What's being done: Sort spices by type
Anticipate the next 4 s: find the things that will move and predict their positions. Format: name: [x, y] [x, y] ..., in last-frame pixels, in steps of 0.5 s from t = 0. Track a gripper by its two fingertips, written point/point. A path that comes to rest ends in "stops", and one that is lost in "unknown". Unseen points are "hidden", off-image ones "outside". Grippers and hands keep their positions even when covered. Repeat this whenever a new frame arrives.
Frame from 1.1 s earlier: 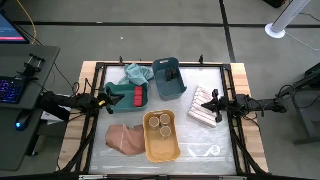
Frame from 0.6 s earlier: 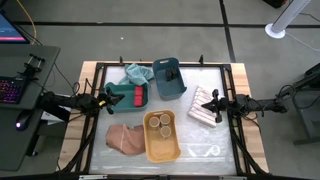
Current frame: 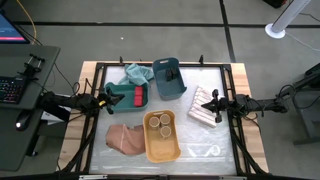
robot's left gripper: [125, 96]/[125, 96] [125, 96]/[125, 96] [125, 110]/[125, 110] stops

